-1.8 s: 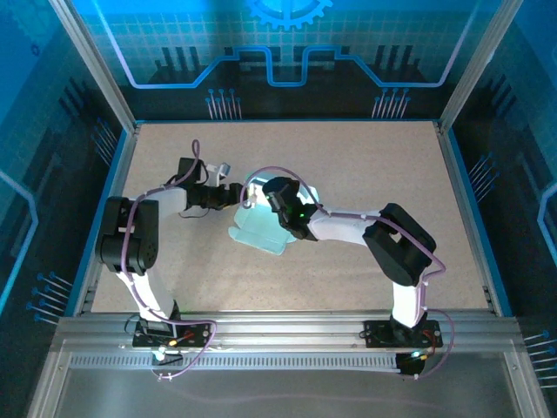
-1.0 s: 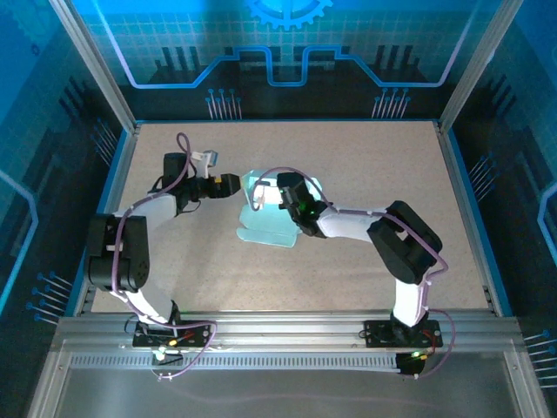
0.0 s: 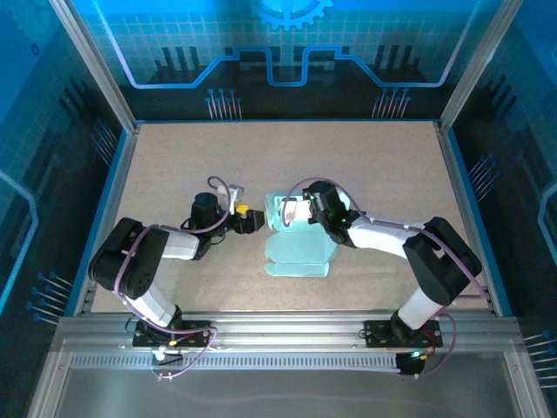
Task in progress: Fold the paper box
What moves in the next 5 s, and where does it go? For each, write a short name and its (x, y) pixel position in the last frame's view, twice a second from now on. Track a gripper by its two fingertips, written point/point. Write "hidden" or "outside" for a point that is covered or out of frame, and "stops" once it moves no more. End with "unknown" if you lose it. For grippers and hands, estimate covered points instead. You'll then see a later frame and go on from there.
mint green paper box: (301, 229) (300, 219) (307, 224) (312, 229) (313, 232) (314, 234) (314, 233) (313, 232) (310, 232) (306, 235) (304, 237)
robot's left gripper: (247, 208)/(265, 213) (253, 211)/(269, 219) (255, 210)/(270, 218) (267, 214)/(278, 225) (277, 212)/(284, 223) (282, 215)/(288, 225) (286, 215)/(291, 224) (289, 211)/(295, 216) (290, 208)/(292, 209) stops
robot's right gripper: (307, 193)/(307, 192) (306, 186)/(306, 185) (316, 193)/(316, 193) (318, 198)/(318, 197) (319, 201)/(318, 200) (318, 203)/(318, 202) (317, 203)/(317, 203) (319, 203)/(319, 203) (320, 205)/(320, 204) (312, 221)/(326, 196) (331, 189)/(357, 178)

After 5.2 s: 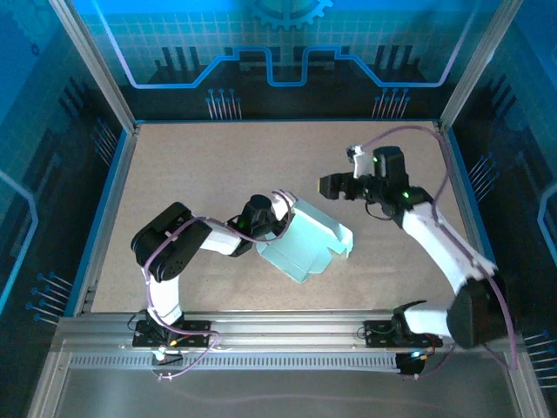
mint green paper box: (304, 237) (304, 239) (304, 239) (301, 239) (300, 238) (300, 238) (298, 230) (296, 211) (295, 188) stops
robot's left gripper: (291, 210)/(292, 211) (292, 211)/(293, 212) (293, 210)/(295, 212) (293, 211)/(296, 214) (295, 210)/(296, 210) (292, 208)/(294, 209) (287, 207)/(288, 208) (284, 199)/(285, 199) (286, 186)/(287, 186) stops
robot's right gripper: (320, 183)/(340, 180) (304, 196)/(314, 199) (298, 202)/(305, 204) (298, 203)/(304, 205) (297, 202)/(302, 204) (293, 200)/(299, 202) (308, 182)/(323, 188) (367, 187)/(379, 198) (335, 198)/(342, 205) (318, 181)/(322, 187) (313, 181)/(318, 186)

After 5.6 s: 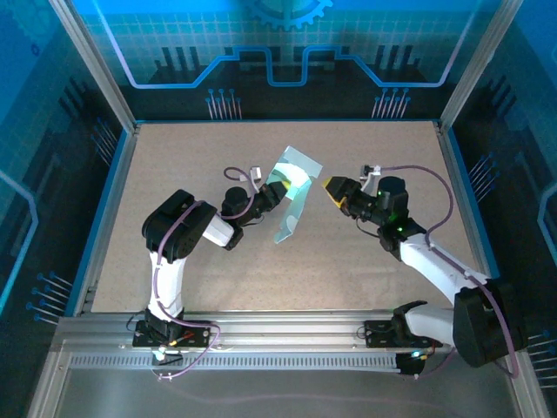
mint green paper box: (293, 188) (294, 189) (294, 189) (296, 191) (292, 192) (288, 196) (287, 199) (287, 199) (288, 199) (287, 201) (285, 205)
robot's left gripper: (288, 185)/(288, 184) (288, 185)/(288, 184) (286, 184)/(287, 183) (286, 184)/(287, 184) (280, 186)/(280, 186) (272, 190)/(273, 189) (266, 188)/(267, 188) (265, 189)/(267, 189) (265, 189)/(267, 189) (265, 189)/(267, 189) (264, 194)/(265, 194)
robot's right gripper: (324, 182)/(329, 190) (313, 174)/(315, 179) (314, 179)/(314, 180) (314, 183)/(314, 183) (324, 176)/(336, 183) (281, 162)/(300, 160) (274, 169)/(288, 168) (278, 169)/(292, 169) (283, 169)/(290, 169) (280, 167)/(290, 167) (293, 176)/(313, 170)

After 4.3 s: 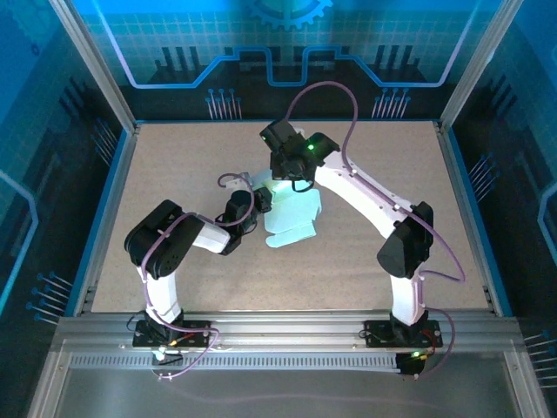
mint green paper box: (288, 199) (286, 204) (285, 208) (285, 209) (285, 209) (285, 210) (285, 211) (286, 209) stops
robot's left gripper: (265, 189)/(267, 189) (264, 193)/(266, 193) (268, 199)/(269, 199) (269, 199)/(270, 198) (270, 200)/(271, 200) (269, 202)/(270, 202) (268, 204)/(269, 204) (267, 204)/(268, 204) (267, 202)/(268, 202) stops
robot's right gripper: (284, 169)/(289, 169) (280, 177)/(299, 173) (318, 186)/(331, 179) (314, 178)/(322, 169) (304, 185)/(308, 178) (293, 191)/(299, 184) (294, 186)/(297, 181) (296, 179)/(298, 177) (298, 178)/(301, 174) (297, 172)/(301, 168) (301, 166)/(302, 166)

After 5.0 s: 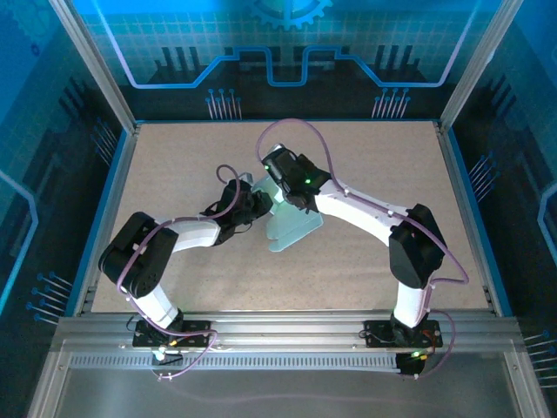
mint green paper box: (288, 206) (290, 206) (291, 206) (287, 199) (279, 187) (276, 185) (273, 183) (284, 184) (305, 188) (314, 230) (310, 218)
robot's left gripper: (269, 200)/(270, 199) (272, 199)/(273, 198) (273, 198)/(275, 198) (270, 197)/(272, 196) (259, 196)/(260, 194) (258, 196)/(259, 194) (257, 197)/(260, 190) (253, 202)/(266, 181) (235, 193)/(264, 190) (232, 198)/(261, 200) (243, 203)/(270, 206)
robot's right gripper: (300, 167)/(301, 166) (300, 171)/(308, 163) (293, 179)/(315, 159) (308, 172)/(337, 158) (305, 197)/(334, 187) (290, 207)/(310, 204) (294, 201)/(295, 201) (304, 195)/(305, 195) (328, 193)/(329, 192) (337, 215)/(337, 215) (325, 205)/(343, 184)

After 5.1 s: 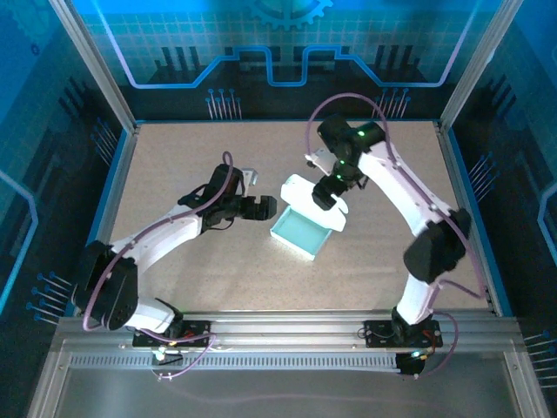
mint green paper box: (309, 217) (309, 216) (309, 216) (310, 216) (303, 216) (297, 217) stops
robot's left gripper: (246, 204)/(273, 206) (263, 216)/(282, 216) (268, 217)/(285, 215) (262, 220)/(280, 219) (258, 217)/(276, 216) (252, 211)/(270, 209) (247, 205)/(267, 207) stops
robot's right gripper: (325, 203)/(346, 182) (332, 226)/(362, 221) (321, 244)/(338, 246) (318, 245)/(327, 246) (320, 240)/(325, 240) (318, 229)/(323, 228) (305, 218)/(327, 204) (330, 209)/(345, 191) (326, 198)/(329, 188) (326, 201)/(327, 197) (325, 200)/(325, 200)

